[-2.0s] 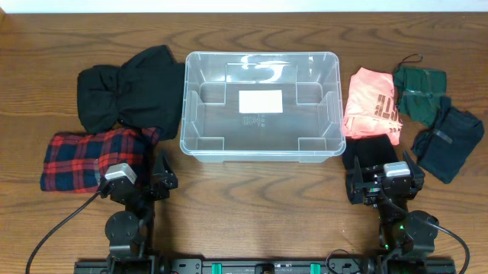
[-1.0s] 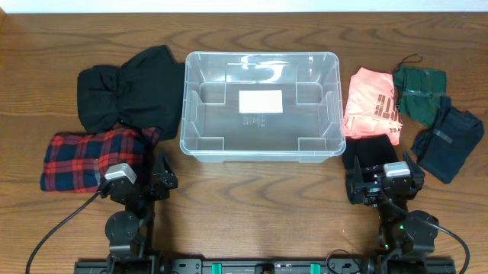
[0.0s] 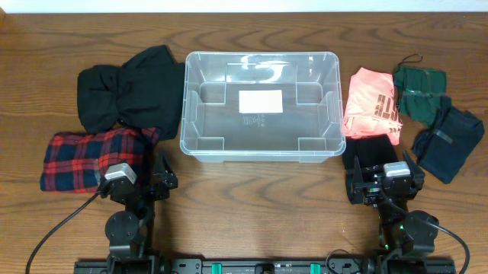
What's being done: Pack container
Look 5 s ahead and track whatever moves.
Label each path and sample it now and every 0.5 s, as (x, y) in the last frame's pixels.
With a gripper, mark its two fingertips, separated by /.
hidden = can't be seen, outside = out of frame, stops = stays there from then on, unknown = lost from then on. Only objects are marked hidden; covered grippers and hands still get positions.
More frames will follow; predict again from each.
small black taped garment: (374, 170) (374, 170) (374, 170) (374, 170) (374, 170) (374, 170) (374, 170) (379, 160) (385, 142) (364, 127) (300, 119)
robot's right gripper: (357, 157)/(401, 152) (357, 157)/(401, 152) (358, 156)/(402, 151) (345, 159)/(387, 147) (355, 146)/(396, 142) (386, 114)/(423, 128) (389, 141)/(418, 162) (368, 154)/(389, 165) (376, 162)/(380, 165) (369, 94)/(373, 95) (239, 82)/(242, 84)

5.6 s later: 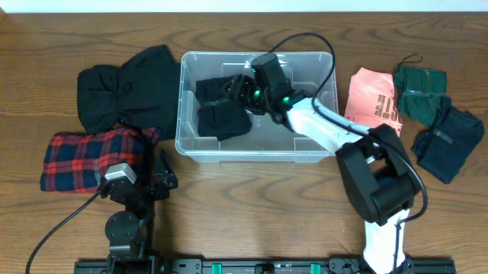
navy folded garment: (448, 140) (448, 140) (448, 140) (448, 140) (448, 135) (388, 95) (278, 70) (258, 95) (270, 104) stops
robot's right gripper: (226, 87)/(241, 96) (357, 61)/(382, 81) (463, 130)/(482, 165) (444, 146)/(463, 173) (450, 158)/(452, 161) (399, 88)/(401, 89) (261, 86)/(262, 86) (265, 113)/(268, 115) (287, 92)/(311, 98) (417, 84)/(447, 110) (424, 94)/(451, 117)

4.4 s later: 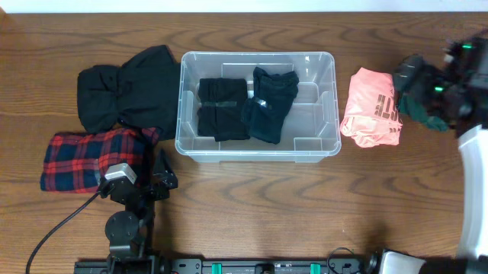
green folded garment: (421, 96) (421, 96) (421, 96) (420, 97) (401, 99) (314, 91) (295, 116) (295, 123) stops
pink printed shirt: (371, 107) (371, 107) (371, 107) (370, 108) (364, 111) (364, 111) (364, 111) (364, 111) (364, 111) (361, 110) (374, 108)
robot's right gripper: (403, 75)/(435, 99) (415, 95)/(441, 118) (437, 108)/(458, 132) (429, 107)/(435, 115) (434, 95)/(437, 98) (332, 91)/(335, 92) (308, 122)/(317, 129) (354, 84)/(370, 93) (391, 99)/(415, 119) (365, 107)/(375, 114) (374, 96)/(377, 98)

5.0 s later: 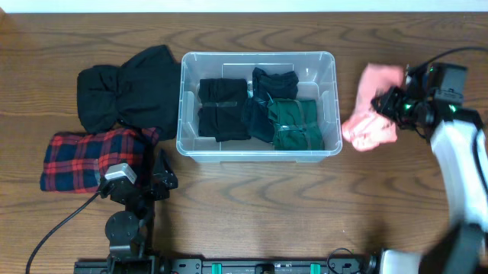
pink printed shirt: (374, 108) (291, 69) (218, 95) (220, 100) stops
robot's left gripper: (124, 158)/(160, 150) (124, 158)/(160, 150) (124, 158)/(160, 150) (124, 158)/(160, 150) (124, 158)/(160, 150) (126, 157)/(163, 150) (122, 166)/(158, 152) (82, 169)/(116, 139) (74, 191)/(81, 154) (72, 195)/(75, 161) (80, 175)/(80, 172)
robot's right gripper: (374, 96)/(377, 98) (284, 73)/(288, 73) (219, 92)/(226, 94) (261, 90)/(288, 98) (387, 78)/(419, 98) (392, 91)/(423, 112) stops

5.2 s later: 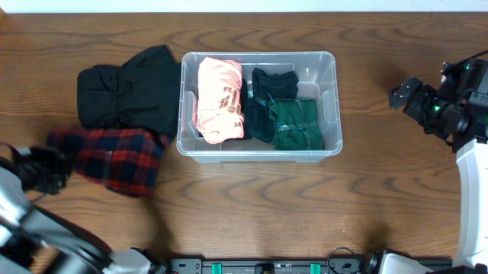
red plaid shirt: (109, 158) (131, 76) (255, 62) (267, 95) (259, 96) (248, 94) (248, 94) (248, 94) (253, 96) (261, 100) (290, 95)
robot's left gripper: (74, 158)/(74, 155) (111, 71)/(112, 69) (248, 50)/(250, 48) (253, 89)/(254, 87) (226, 90)/(237, 86) (220, 75)/(240, 72) (199, 89)/(236, 83) (198, 95)/(221, 68) (217, 97)/(221, 92) (243, 91)/(245, 88) (269, 84)/(271, 81)

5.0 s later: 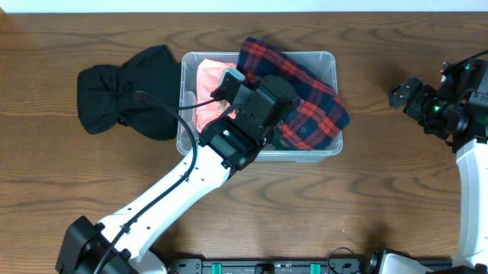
red plaid shirt: (290, 95) (266, 113) (260, 112) stops
large black bundled garment: (133, 93) (133, 93) (133, 93) (133, 93) (133, 93) (133, 93) (133, 93) (133, 93) (133, 93) (124, 97) (111, 103)
robot's left gripper: (269, 84)/(271, 81) (241, 120)/(251, 107) (211, 106)/(239, 101) (253, 110)/(273, 120) (252, 110)/(274, 116) (207, 94)/(231, 95) (195, 91)/(228, 92) (66, 112)/(97, 86) (65, 130)/(81, 103) (92, 113)/(102, 102) (90, 102)/(91, 101)

